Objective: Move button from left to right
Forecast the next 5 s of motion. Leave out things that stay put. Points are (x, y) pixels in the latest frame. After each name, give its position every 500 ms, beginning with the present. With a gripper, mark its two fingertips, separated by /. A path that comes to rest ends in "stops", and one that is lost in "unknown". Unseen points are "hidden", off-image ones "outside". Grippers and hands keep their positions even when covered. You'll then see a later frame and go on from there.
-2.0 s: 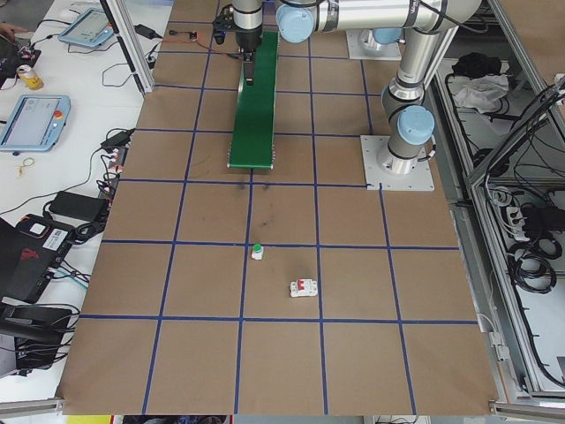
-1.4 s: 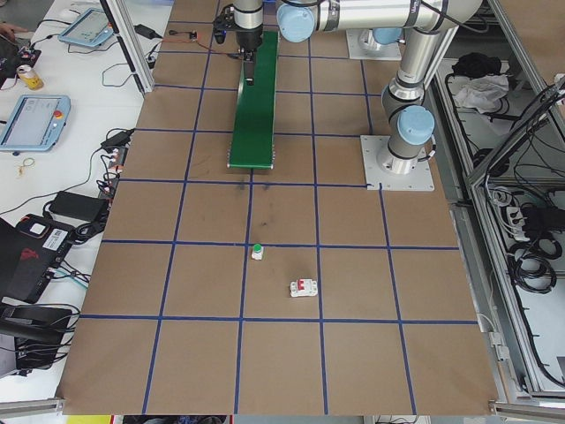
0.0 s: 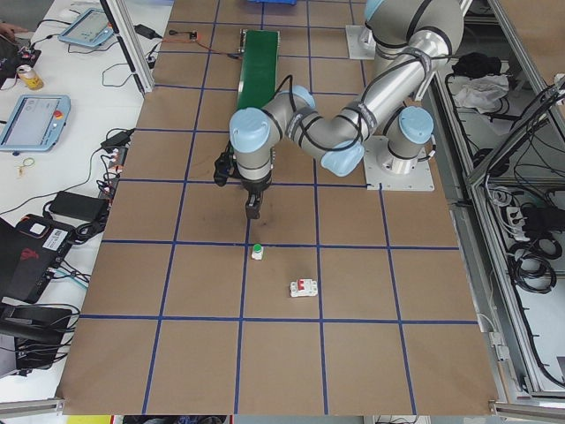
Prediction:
robot's left gripper: (252, 185)/(258, 160) (252, 241)/(259, 214) (254, 259)/(259, 233) (257, 264)/(261, 237) (263, 259)/(264, 254) (262, 255)/(262, 255) (249, 224)/(249, 224) (235, 164)/(235, 164) (236, 151)/(236, 151) (248, 150)/(248, 150) (253, 160)/(255, 139)

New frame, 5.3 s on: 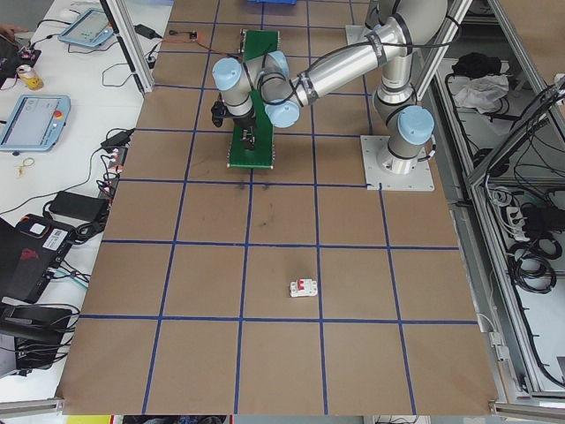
white push button with green cap: hidden (250, 126) (250, 120) (251, 109) (252, 100) (253, 93) (253, 86) (254, 78) (255, 72) hidden hidden
robot's left gripper: (252, 157)/(254, 136) (263, 126)/(264, 106) (281, 113)/(281, 94) (283, 114)/(281, 96) (283, 114)/(281, 96) (279, 115)/(277, 97) stops
robot's right gripper: outside outside outside outside outside (265, 6)/outside (263, 29)/(265, 18) (257, 32)/(260, 22) stops

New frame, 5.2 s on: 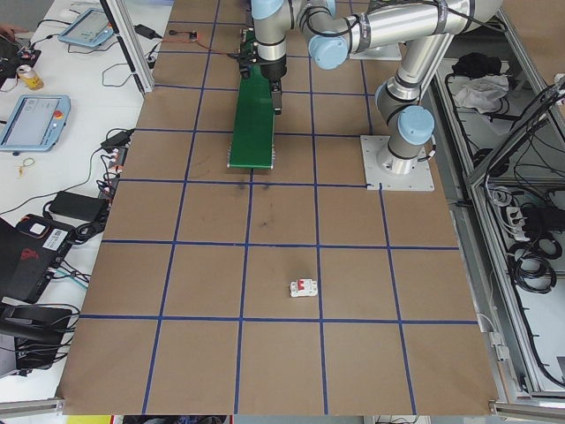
robot's right gripper: (254, 36)/(261, 28) (253, 44)/(260, 36) (258, 47)/(258, 47) (255, 37)/(255, 37) (246, 5)/(246, 5) outside outside outside outside outside outside

